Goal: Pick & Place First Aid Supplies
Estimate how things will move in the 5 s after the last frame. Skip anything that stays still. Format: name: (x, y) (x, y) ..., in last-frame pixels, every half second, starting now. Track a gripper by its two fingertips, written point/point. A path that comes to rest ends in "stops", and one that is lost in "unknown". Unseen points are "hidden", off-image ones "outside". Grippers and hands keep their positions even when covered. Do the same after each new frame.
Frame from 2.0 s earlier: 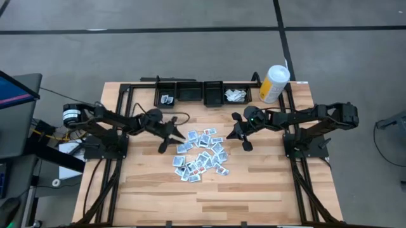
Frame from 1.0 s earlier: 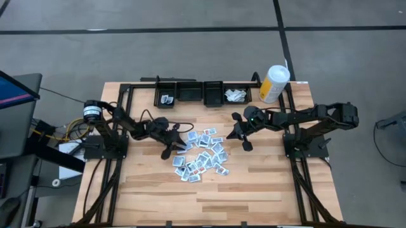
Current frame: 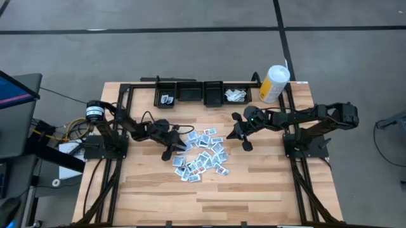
blue and white wipe packet: (188, 145) (188, 145) (190, 141) (190, 129) (183, 110) (172, 93) (170, 98) stops
robot's left gripper: (186, 147)/(185, 151) (187, 148)/(186, 150) (189, 146)/(189, 146) (188, 133)/(188, 133) (183, 111)/(183, 111) (171, 92)/(171, 92) (170, 94)/(171, 95) (169, 94)/(172, 97) (170, 95)/(173, 98) (182, 112)/(182, 116) (189, 129)/(189, 134)

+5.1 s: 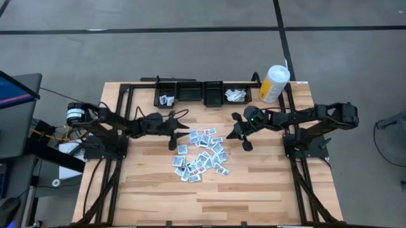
blue and white wipe packet: (193, 134) (193, 134) (193, 134) (193, 134) (193, 134) (195, 132) (198, 126) (199, 119) (189, 109) (167, 93) (168, 99)
robot's left gripper: (189, 129)/(190, 133) (196, 132)/(196, 137) (199, 133)/(200, 137) (198, 133)/(199, 138) (197, 134)/(198, 137) (198, 135)/(198, 135) (200, 127)/(200, 127) (199, 122)/(199, 123) (191, 109)/(191, 109) (168, 95)/(168, 95) (166, 95)/(166, 95)

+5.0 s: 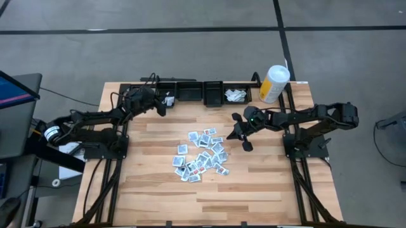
robot's left gripper: (166, 95)/(166, 95) (166, 95)/(166, 95) (166, 95)/(167, 96) (165, 94)/(168, 96) (175, 106)/(176, 110) (186, 136)/(186, 140) (192, 139)/(192, 143) (192, 139)/(192, 143) (192, 140)/(192, 140) (195, 135)/(195, 135) (192, 130)/(192, 131)

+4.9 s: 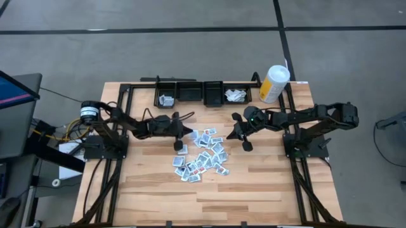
blue and white wipe packet: (194, 134) (194, 134) (195, 134) (195, 134) (196, 134) (196, 134) (197, 127) (198, 124) (193, 121) (185, 119) (180, 118)
robot's left gripper: (193, 131)/(193, 131) (194, 131)/(195, 135) (195, 130)/(195, 134) (198, 127)/(198, 131) (196, 129)/(197, 133) (196, 130)/(196, 131) (199, 124)/(199, 124) (199, 121)/(199, 121) (195, 118)/(195, 118) (188, 115)/(188, 116) (181, 115)/(181, 115)

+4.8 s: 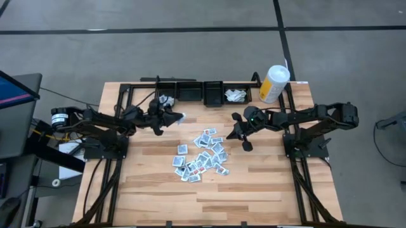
blue and white wipe packet: (181, 118) (178, 117) (165, 94) (167, 97) (168, 100) stops
robot's left gripper: (183, 115)/(183, 115) (181, 113)/(180, 114) (163, 91)/(163, 91) (159, 89)/(159, 89) (165, 90)/(167, 92) (176, 101)/(178, 104) (184, 132)/(184, 135) (174, 132)/(175, 135) stops
robot's right gripper: (226, 139)/(226, 139) (224, 136)/(224, 136) (223, 136)/(223, 136) (223, 133)/(223, 133) (223, 133)/(223, 133) (222, 135)/(222, 135) (207, 140)/(207, 140) (189, 153)/(189, 153) (186, 149)/(186, 149) (204, 139)/(204, 139) (202, 141)/(202, 138)

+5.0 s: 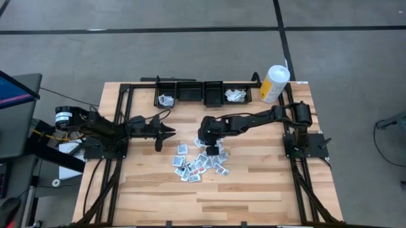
robot's left gripper: (176, 131)/(176, 134) (176, 131)/(176, 134) (176, 131)/(176, 134) (176, 131)/(176, 134) (176, 131)/(176, 134) (176, 131)/(176, 134) (178, 134)/(178, 137) (185, 132)/(185, 135) (192, 126)/(193, 134) (196, 123)/(197, 130) (197, 122)/(197, 129)
robot's right gripper: (202, 141)/(202, 138) (203, 144)/(203, 135) (203, 143)/(203, 135) (205, 140)/(205, 136) (205, 137)/(205, 135) (202, 128)/(202, 128) (188, 120)/(188, 120) (182, 121)/(182, 121) (181, 124)/(181, 124) stops

